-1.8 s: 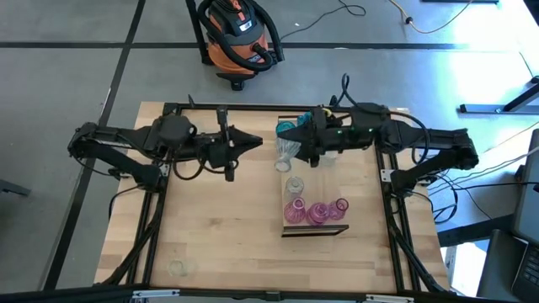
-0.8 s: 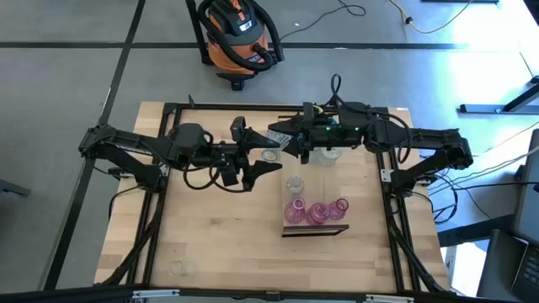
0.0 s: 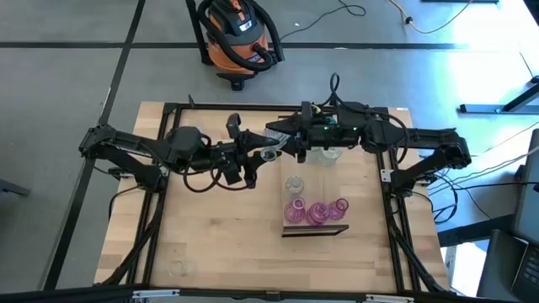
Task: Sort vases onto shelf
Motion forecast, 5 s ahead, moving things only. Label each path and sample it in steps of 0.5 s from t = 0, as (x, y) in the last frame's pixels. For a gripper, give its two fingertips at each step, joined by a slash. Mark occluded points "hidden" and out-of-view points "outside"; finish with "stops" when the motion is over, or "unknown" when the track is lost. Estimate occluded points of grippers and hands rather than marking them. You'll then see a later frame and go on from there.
clear ribbed tapered vase: (275, 142) (265, 133) (281, 147) (291, 156) stops
robot's left gripper: (279, 141)/(281, 149) (268, 128)/(271, 137) (280, 136)/(282, 144) (303, 147)/(305, 154) (299, 146)/(301, 152) (300, 145)/(301, 151) (299, 146)/(301, 153) (298, 148)/(300, 155) (298, 146)/(301, 157) (300, 142)/(303, 155) (255, 110)/(262, 123)
robot's right gripper: (269, 129)/(269, 143) (275, 127)/(272, 142) (328, 120)/(318, 121) (349, 136)/(340, 132) (353, 137)/(346, 132) (358, 132)/(350, 127) (358, 132)/(350, 127) (355, 133)/(347, 129) (349, 138)/(341, 133) (346, 142)/(337, 137) (346, 146)/(337, 138)

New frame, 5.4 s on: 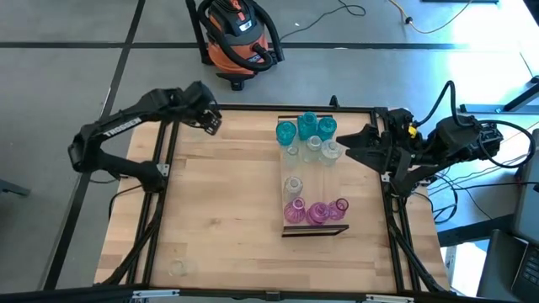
clear square vase: (196, 130) (196, 130) (196, 130) (196, 130) (208, 138) (228, 154) (253, 167) (273, 173) (279, 171) (277, 167) (307, 148)
robot's left gripper: (203, 113)/(211, 119) (190, 120)/(200, 123) (192, 125)/(202, 128) (193, 126)/(200, 129) (202, 136)/(207, 139) (218, 150)/(223, 153) (241, 162)/(244, 167) (262, 167)/(266, 173) (265, 165)/(268, 171) (266, 164)/(270, 170) (247, 138)/(248, 149)
robot's right gripper: (346, 152)/(337, 141) (346, 152)/(337, 142) (346, 150)/(337, 140) (345, 151)/(336, 141) (336, 163)/(329, 151) (294, 169)/(296, 149) (281, 182)/(284, 155) (274, 189)/(275, 162) (269, 179)/(274, 155) (270, 177)/(272, 163) (291, 156)/(294, 142)

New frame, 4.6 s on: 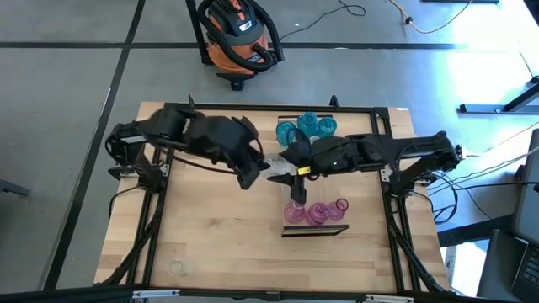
clear square vase: (276, 167) (314, 143) (328, 158) (341, 173) (338, 177) (335, 180) stops
robot's left gripper: (265, 161)/(269, 168) (240, 136)/(241, 147) (246, 144)/(248, 156) (262, 157)/(266, 168) (266, 151)/(271, 161) (271, 139)/(276, 149) stops
robot's right gripper: (269, 175)/(272, 161) (305, 152)/(308, 138) (330, 177)/(330, 166) (340, 179)/(337, 168) (334, 183)/(334, 173) (333, 187)/(332, 176) (328, 190)/(328, 177) stops

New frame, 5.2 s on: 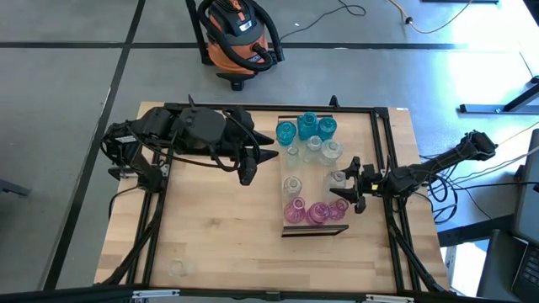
clear square vase: (334, 182) (334, 183) (334, 183) (334, 183) (334, 183) (332, 184) (326, 185) (320, 185) (317, 186) stops
robot's left gripper: (274, 142)/(278, 153) (274, 142)/(278, 153) (274, 144)/(278, 154) (272, 149)/(276, 160) (271, 146)/(274, 158) (271, 144)/(274, 156) (271, 144)/(274, 156) (270, 145)/(274, 156) (270, 145)/(274, 157) (270, 146)/(273, 157) (269, 151)/(273, 162)
robot's right gripper: (330, 189)/(330, 176) (329, 189)/(329, 173) (336, 179)/(335, 164) (345, 173)/(345, 172) (349, 178)/(349, 178) (341, 186)/(341, 186) (332, 182)/(332, 182) (327, 184)/(327, 184) stops

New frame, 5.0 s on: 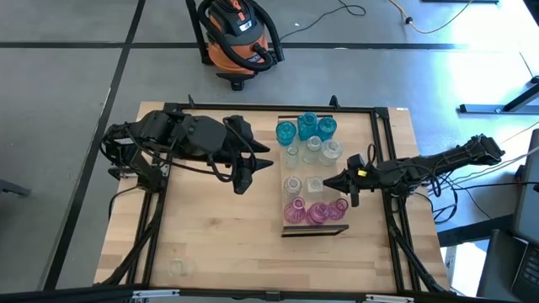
tall clear round vase: (180, 268) (180, 268) (180, 268) (180, 268) (180, 268) (194, 254) (224, 224) (247, 200) (253, 194) (257, 190) (257, 192)
robot's left gripper: (269, 151)/(273, 162) (227, 188)/(230, 199) (176, 263)/(182, 274) (162, 250)/(175, 262) (161, 258)/(175, 269) (172, 260)/(178, 265) (196, 225)/(197, 226) (240, 186)/(240, 186) (243, 178)/(244, 178) stops
robot's right gripper: (323, 183)/(323, 183) (336, 161)/(336, 161) (354, 148)/(353, 143) (348, 159)/(345, 146) (348, 158)/(345, 145) (349, 159)/(345, 146) (332, 180)/(325, 163) (290, 183)/(287, 157) (263, 192)/(258, 168) (246, 198)/(244, 175) (245, 194)/(243, 188)

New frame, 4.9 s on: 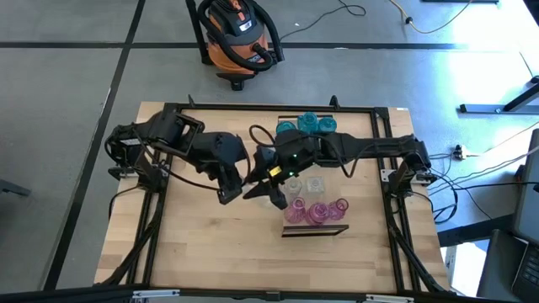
tall clear round vase: (257, 192) (255, 193) (253, 184) (249, 169) (255, 167) (309, 138) (341, 150) (356, 161) (349, 169) (339, 176) (332, 180)
robot's left gripper: (242, 180)/(242, 181) (242, 175)/(242, 177) (236, 167)/(237, 168) (229, 148)/(229, 150) (228, 139)/(228, 139) (215, 122)/(215, 122) (216, 117)/(216, 117) (215, 113)/(215, 113) (224, 114)/(224, 114) (236, 117)/(237, 117) (237, 117)/(237, 117)
robot's right gripper: (244, 193)/(243, 186) (243, 195)/(241, 188) (239, 186)/(237, 180) (237, 170)/(235, 163) (241, 166)/(239, 160) (302, 129)/(303, 121) (363, 133)/(361, 127) (360, 161)/(359, 154) (351, 165)/(350, 159) (337, 172)/(337, 166) (331, 175)/(330, 169)

